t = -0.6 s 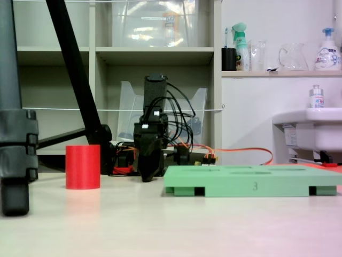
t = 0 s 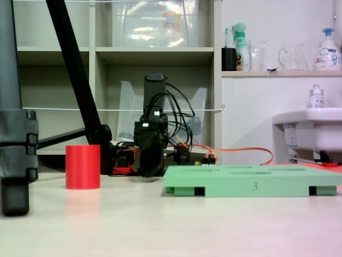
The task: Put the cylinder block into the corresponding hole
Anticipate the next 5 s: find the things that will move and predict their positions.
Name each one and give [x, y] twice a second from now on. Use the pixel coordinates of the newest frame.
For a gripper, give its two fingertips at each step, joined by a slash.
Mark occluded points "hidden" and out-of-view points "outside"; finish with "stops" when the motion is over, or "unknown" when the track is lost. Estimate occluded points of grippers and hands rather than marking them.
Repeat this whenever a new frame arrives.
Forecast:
red cylinder block: [83, 167] [83, 167] [83, 167] [81, 167] [79, 167] [81, 167] [95, 153] [182, 114] [240, 115] [260, 130] [280, 145]
gripper: [148, 158]/[152, 176] [125, 129]/[147, 127] [102, 147]/[135, 147] [76, 150]/[107, 150] [63, 148]/[94, 147] [58, 162]/[89, 162] [73, 152]/[102, 152] [169, 94]/[199, 95] [263, 119]/[280, 121] [285, 137]/[300, 138] [289, 145]/[305, 145]

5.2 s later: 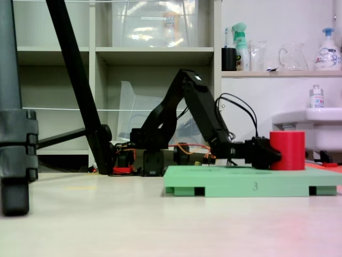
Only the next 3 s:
red cylinder block: [287, 151] [287, 155] [286, 159] [285, 163] stops
gripper: [291, 149]/[306, 148] [292, 150]/[307, 150] [290, 152]/[305, 151] [274, 153]/[293, 153] [245, 99]/[265, 112] [156, 118]/[159, 140] [146, 162]/[147, 180]

